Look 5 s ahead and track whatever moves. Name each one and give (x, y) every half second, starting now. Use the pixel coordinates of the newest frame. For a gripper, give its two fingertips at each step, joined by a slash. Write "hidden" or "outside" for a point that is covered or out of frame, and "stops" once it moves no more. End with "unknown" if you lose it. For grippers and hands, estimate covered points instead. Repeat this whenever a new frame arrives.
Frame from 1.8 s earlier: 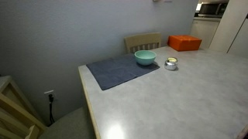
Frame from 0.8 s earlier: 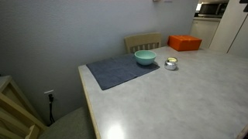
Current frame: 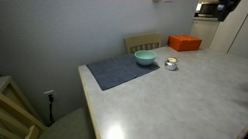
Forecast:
gripper: (219, 20)/(215, 17) (210, 11)/(203, 8) (208, 13)/(196, 9) (210, 16)/(197, 12) (217, 17)/(203, 17) (206, 25)/(193, 26) (193, 40)/(183, 42) (185, 46)/(176, 47) (182, 50)/(173, 51) (181, 51)/(172, 52) (179, 53)/(170, 54)

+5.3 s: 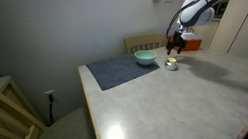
gripper: (178, 53)/(169, 55) (177, 56)/(168, 56) (179, 57)/(169, 57) (180, 60)/(169, 61) (179, 60)/(168, 61) (179, 60)/(168, 60) (176, 59)/(166, 59) (176, 59)/(166, 59) (177, 60)/(166, 59) (178, 60)/(166, 60) (179, 61)/(170, 60)

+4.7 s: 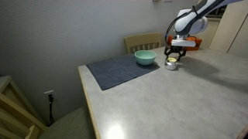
silver jar lid: (173, 59) (174, 58) (176, 57) (177, 52) (177, 48) (176, 55) (175, 56) (174, 57) (173, 58) stops
gripper: (178, 61)/(167, 60) (179, 61)/(171, 61) (181, 58)/(172, 59) (183, 49)/(173, 51) (182, 47)/(172, 50) (181, 54)/(172, 57) (176, 58)/(169, 62) (176, 57)/(169, 60) (176, 58)/(169, 60) stops

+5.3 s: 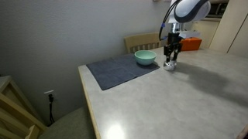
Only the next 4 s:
gripper: (175, 59)/(168, 61) (174, 59)/(168, 61) (172, 58)/(166, 61) (172, 58)/(166, 61) (171, 60)/(165, 64) (171, 60)/(165, 64) (173, 58)/(165, 62) (177, 54)/(169, 58) (180, 51)/(172, 56)

